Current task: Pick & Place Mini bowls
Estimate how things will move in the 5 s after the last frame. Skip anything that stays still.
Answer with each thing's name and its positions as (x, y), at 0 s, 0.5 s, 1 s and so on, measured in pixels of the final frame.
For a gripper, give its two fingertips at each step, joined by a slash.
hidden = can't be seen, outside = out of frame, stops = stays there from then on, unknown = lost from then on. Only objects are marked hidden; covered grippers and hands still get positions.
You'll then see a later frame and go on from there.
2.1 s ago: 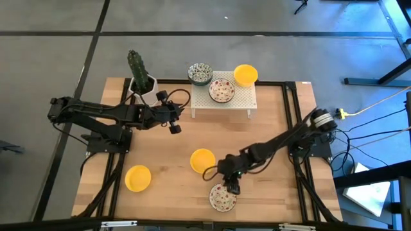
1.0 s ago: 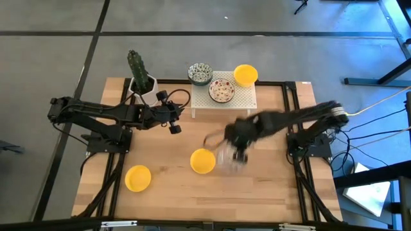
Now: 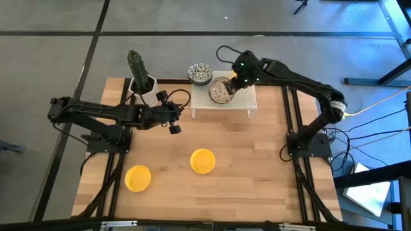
yellow mini bowl: (203, 161) (203, 161) (203, 161) (203, 161) (212, 145) (231, 111) (250, 77) (252, 70) (249, 73) (246, 75) (246, 75)
robot's left gripper: (183, 105)/(184, 108) (182, 105)/(183, 108) (181, 106)/(182, 108) (182, 105)/(183, 108) (182, 106)/(183, 108) (182, 106)/(183, 108) (182, 106)/(183, 108) (181, 106)/(182, 109) (181, 106)/(182, 108) (169, 108)/(170, 110) (154, 143)/(154, 146)
robot's right gripper: (230, 85)/(230, 85) (227, 83)/(231, 81) (216, 141)/(216, 134) (211, 172)/(208, 167) (212, 169)/(211, 169) (220, 150)/(219, 150) (248, 87)/(248, 87) (246, 77)/(246, 77) (245, 75)/(245, 75) (242, 79)/(245, 75) (236, 92)/(239, 88)

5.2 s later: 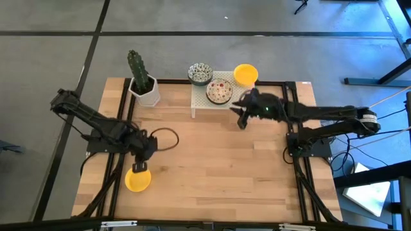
yellow mini bowl: (138, 178) (143, 178) (148, 178) (166, 170) (195, 156) (197, 156) (205, 147) (227, 101) (243, 72) (247, 71) (246, 74)
robot's left gripper: (149, 156)/(149, 158) (146, 162)/(146, 167) (141, 166)/(141, 167) (168, 153)/(168, 153) (191, 147)/(191, 147) (191, 148)/(191, 148) (194, 142)/(195, 146) (184, 126)/(186, 133) stops
robot's right gripper: (230, 107)/(233, 102) (225, 127)/(225, 121) (225, 127)/(226, 122) (219, 149)/(218, 144) (206, 169)/(204, 164) (203, 165)/(200, 161) (211, 161)/(211, 161) (226, 115)/(226, 115) (241, 76)/(241, 76) (241, 78)/(242, 76) (239, 85)/(242, 80)

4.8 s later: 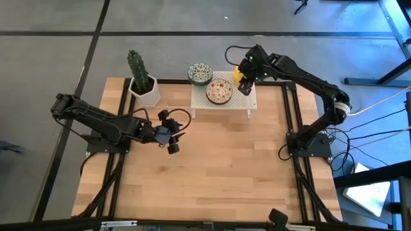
robot's left gripper: (183, 126)/(185, 132) (183, 125)/(185, 132) (183, 125)/(185, 132) (183, 126)/(185, 133) (174, 119)/(177, 125) (178, 128)/(180, 131) (171, 118)/(171, 119) (160, 115)/(161, 115) (158, 114)/(158, 114) (158, 115)/(158, 116) (160, 118)/(160, 118)
robot's right gripper: (240, 82)/(242, 77) (239, 85)/(241, 82) (240, 87)/(241, 85) (241, 85)/(242, 82) (231, 96)/(232, 95) (224, 129)/(224, 129) (239, 129)/(239, 129) (253, 126)/(253, 126) (258, 125)/(258, 125) stops

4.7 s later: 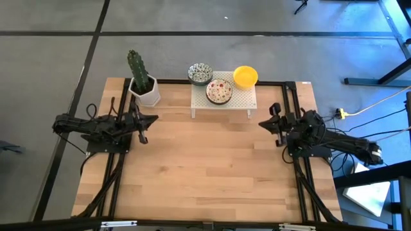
robot's right gripper: (258, 124)/(258, 124) (257, 124)/(257, 124) (258, 128)/(258, 128) (259, 133)/(259, 133) stops

